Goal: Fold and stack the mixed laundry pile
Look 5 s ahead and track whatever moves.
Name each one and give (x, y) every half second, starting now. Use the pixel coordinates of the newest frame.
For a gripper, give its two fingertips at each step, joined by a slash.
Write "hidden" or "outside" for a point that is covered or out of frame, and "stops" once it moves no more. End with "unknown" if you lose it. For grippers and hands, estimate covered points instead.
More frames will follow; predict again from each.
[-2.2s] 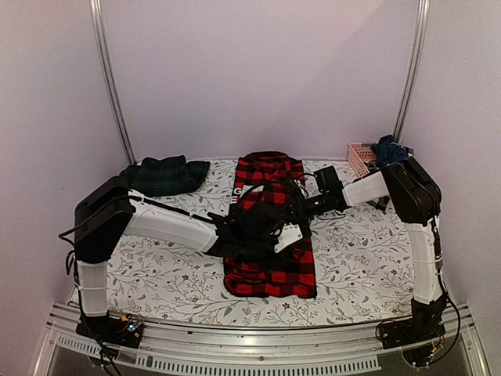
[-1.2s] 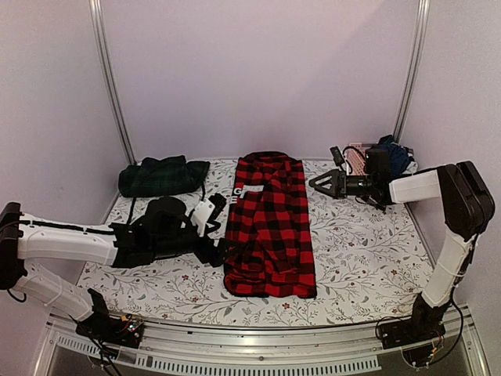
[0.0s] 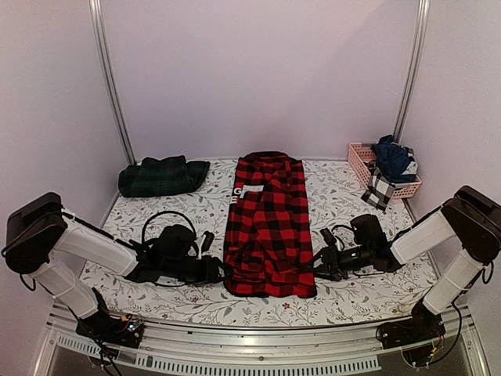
red and black plaid shirt: (269, 228) (269, 228) (270, 230) (271, 230) (272, 215) (274, 200) (274, 197) (274, 197) (274, 197) (274, 202) (275, 206)
robot's left gripper: (222, 278)/(233, 275) (229, 282)/(238, 280) (235, 282)/(236, 282) (240, 280)/(240, 280) (241, 232)/(241, 232) (244, 194)/(244, 194) (241, 198)/(242, 197) (213, 176)/(232, 170) (243, 187)/(259, 186) (249, 222)/(261, 221) (238, 226)/(255, 227)
robot's right gripper: (304, 269)/(311, 274) (307, 278)/(313, 283) (306, 286)/(306, 287) (309, 285)/(309, 285) (309, 236)/(309, 236) (301, 188)/(302, 188) (297, 197)/(297, 197) (314, 166)/(323, 173) (303, 194)/(306, 196) (299, 223)/(301, 224) (304, 223)/(308, 225)

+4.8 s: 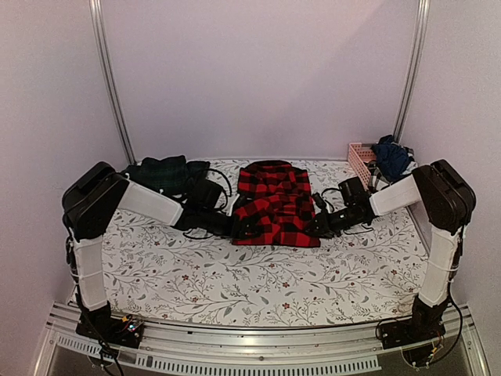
robot's left gripper: (244, 234)/(259, 234) (258, 206)/(268, 206) (262, 246)/(270, 246) (262, 245)/(270, 247) (263, 245)/(271, 247) (240, 225)/(254, 226) (244, 192)/(258, 194) (260, 209)/(275, 215) (248, 202)/(262, 206) (251, 200)/(263, 203) (247, 203)/(260, 206)
robot's right gripper: (303, 233)/(306, 234) (290, 212)/(292, 213) (290, 248)/(295, 251) (292, 222)/(298, 227) (280, 205)/(285, 212) (278, 196)/(282, 202) (298, 212)/(300, 213) (293, 230)/(294, 231) (292, 230)/(294, 231) (292, 226)/(296, 227) (283, 207)/(286, 210)

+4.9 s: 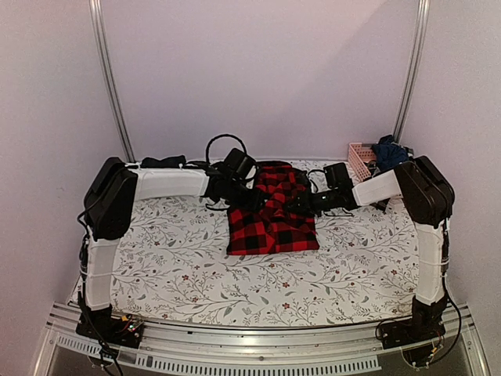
robot's left gripper: (249, 202)/(263, 205) (238, 195)/(252, 196) (245, 192)/(261, 194) (250, 208)/(258, 209) (258, 204)/(258, 204) (244, 202)/(255, 202) (236, 202)/(248, 202) (247, 205)/(258, 205) (252, 212)/(263, 212) (251, 212)/(262, 213) (236, 203)/(251, 204)
robot's right gripper: (284, 208)/(288, 210) (278, 200)/(281, 205) (278, 205)/(282, 210) (268, 198)/(271, 200) (269, 219)/(270, 220) (264, 215)/(267, 218) (261, 208)/(264, 213) (265, 202)/(267, 209) (266, 202)/(268, 208) (264, 203)/(265, 204) (275, 204)/(275, 205)

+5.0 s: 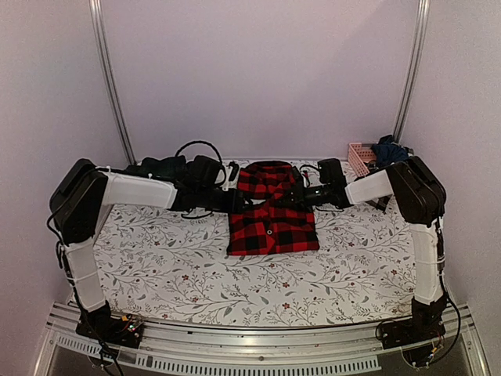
robot's left gripper: (236, 203)/(251, 204) (235, 208)/(251, 209) (235, 208)/(251, 209) (234, 208)/(250, 208) (230, 207)/(246, 206) (232, 217)/(245, 216) (232, 214)/(246, 213) (242, 212)/(242, 212) (246, 204)/(246, 204) (225, 205)/(249, 207) (238, 168)/(258, 170)
robot's right gripper: (276, 203)/(276, 203) (274, 198)/(277, 202) (264, 206)/(268, 209) (272, 209)/(272, 209) (277, 205)/(278, 206) (293, 196)/(299, 198) (298, 208)/(304, 211) (301, 209)/(301, 209) (308, 201)/(308, 201) (305, 201)/(318, 204) (304, 163)/(315, 167)

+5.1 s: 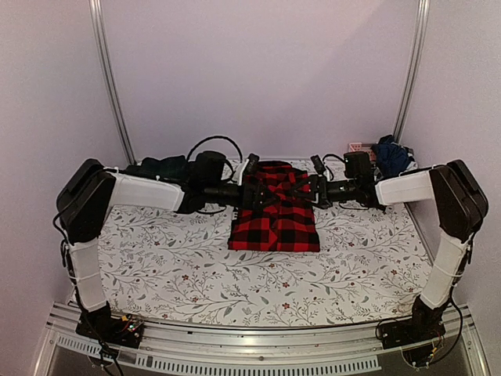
red and black plaid shirt: (274, 209) (273, 209) (273, 210) (274, 211) (274, 211) (274, 212) (275, 212) (275, 212) (275, 212) (275, 216) (271, 242)
robot's left gripper: (264, 198)/(279, 200) (263, 230)/(274, 224) (260, 199)/(274, 195) (259, 212)/(273, 207) (228, 185)/(248, 189) (254, 237)/(268, 240) (229, 212)/(250, 228) (238, 231)/(248, 258) (255, 242)/(257, 260) (258, 243)/(258, 244) (257, 249)/(257, 251)
robot's right gripper: (290, 191)/(300, 199) (281, 217)/(288, 229) (282, 199)/(291, 209) (278, 203)/(286, 212) (285, 195)/(293, 201) (273, 233)/(279, 243) (284, 230)/(288, 239) (275, 189)/(279, 190) (269, 206)/(271, 205) (267, 216)/(269, 215) (259, 265)/(261, 263)

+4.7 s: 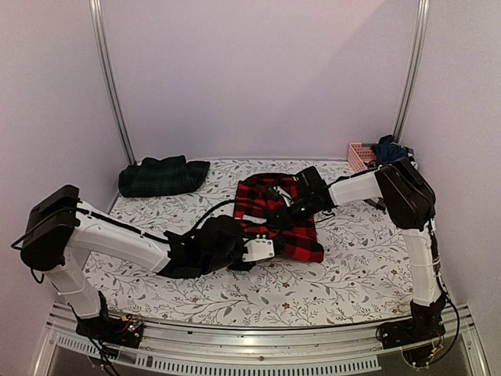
red and black plaid shirt: (275, 219) (269, 256) (267, 279) (267, 282) (268, 278) (267, 269) stops
robot's left gripper: (260, 241)/(260, 242) (255, 255)/(256, 256) (251, 278)/(251, 279) (252, 286)/(252, 287) (249, 258)/(249, 259) (248, 237)/(248, 238) (245, 234)/(247, 242) (204, 192)/(217, 201) (206, 237)/(218, 237) (221, 235)/(221, 235) (222, 233)/(222, 233)
robot's right gripper: (265, 228)/(267, 227) (258, 291)/(259, 290) (259, 290)/(265, 285) (260, 219)/(266, 214) (263, 236)/(266, 233) (264, 240)/(265, 239) (265, 235)/(272, 230) (317, 201)/(327, 201) (306, 226)/(313, 227) (303, 226)/(305, 227) (308, 235)/(314, 237)

